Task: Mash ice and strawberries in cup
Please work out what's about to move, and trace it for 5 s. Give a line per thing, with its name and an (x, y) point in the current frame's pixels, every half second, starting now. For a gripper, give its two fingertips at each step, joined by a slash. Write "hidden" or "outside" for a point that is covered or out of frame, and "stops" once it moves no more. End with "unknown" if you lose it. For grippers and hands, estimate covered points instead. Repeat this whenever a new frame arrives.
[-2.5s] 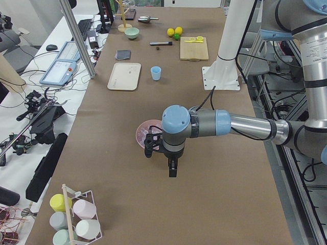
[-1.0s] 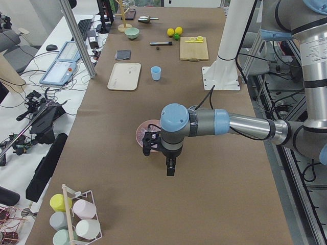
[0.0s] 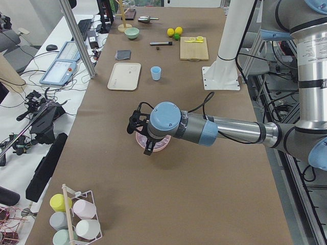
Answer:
robot's left gripper: (147, 149)/(154, 131) (144, 153)/(152, 136) (146, 154)/(153, 138) (152, 140)/(156, 126) (152, 138)/(156, 125) (152, 140)/(156, 127) (154, 142)/(157, 129) stops
robot's right gripper: (169, 4)/(168, 1) (167, 4)/(167, 0) (164, 8)/(164, 5) (162, 14)/(162, 10) stops

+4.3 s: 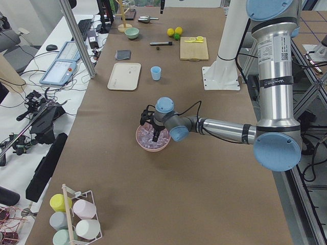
clear ice cube: (155, 140) (155, 140) (155, 140) (155, 137) (155, 134) (155, 131) (150, 115) (152, 99) (153, 84) (155, 71) hidden
robot's left gripper: (154, 140)/(158, 129) (155, 140)/(158, 129) (155, 140)/(158, 130) (155, 139)/(158, 131) (156, 135)/(157, 131) (156, 130)/(157, 127) (152, 115)/(153, 112) (148, 95)/(149, 92) (153, 79)/(153, 76) (154, 70)/(154, 67) (155, 68)/(155, 65)

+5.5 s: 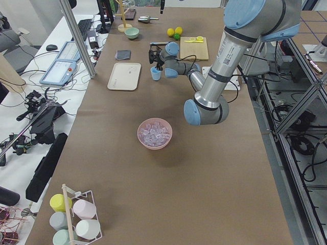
robot's left gripper: (156, 67)/(155, 64) (156, 70)/(156, 60) (159, 76)/(159, 65) (161, 82)/(164, 73) (154, 103)/(160, 94) (153, 124)/(161, 114) (155, 136)/(162, 126) (156, 139)/(160, 129) (159, 139)/(163, 129) (163, 139)/(166, 130) (164, 138)/(166, 131)

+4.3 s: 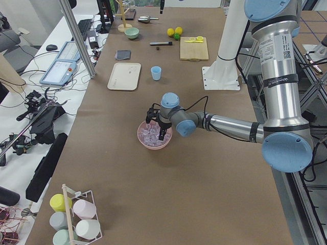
robot's left gripper: (161, 140)/(164, 130) (164, 139)/(166, 130) (164, 138)/(166, 131) (164, 138)/(166, 131) (164, 139)/(167, 132) (165, 138)/(166, 133) (165, 136)/(166, 134) (165, 131)/(165, 131) (164, 130)/(165, 129) (163, 132)/(165, 125) (161, 136)/(164, 128)

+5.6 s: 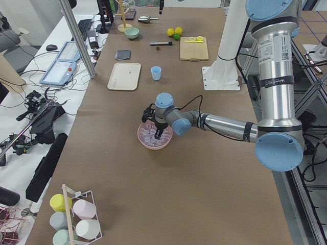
robot's left gripper: (158, 139)/(161, 132) (157, 140)/(160, 133) (157, 140)/(160, 133) (157, 139)/(160, 133) (157, 139)/(160, 132) (158, 139)/(161, 133) (159, 138)/(161, 134) (159, 139)/(161, 134) (159, 139)/(161, 134) (159, 138)/(161, 135) (160, 133)/(162, 130)

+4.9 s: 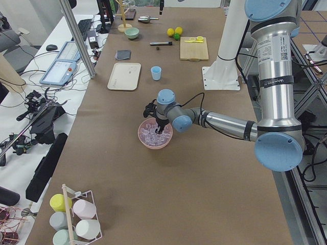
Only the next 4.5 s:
clear ice cube: (158, 133) (155, 121) (152, 109) (151, 96) (154, 83) (156, 70) hidden hidden hidden hidden
robot's left gripper: (160, 134)/(162, 131) (159, 125)/(161, 123) (154, 113)/(155, 110) (153, 92)/(154, 89) (156, 77)/(156, 74) (156, 69)/(156, 66) (159, 68)/(159, 66) (159, 67)/(159, 65) (159, 70)/(159, 61) (160, 78)/(162, 68)

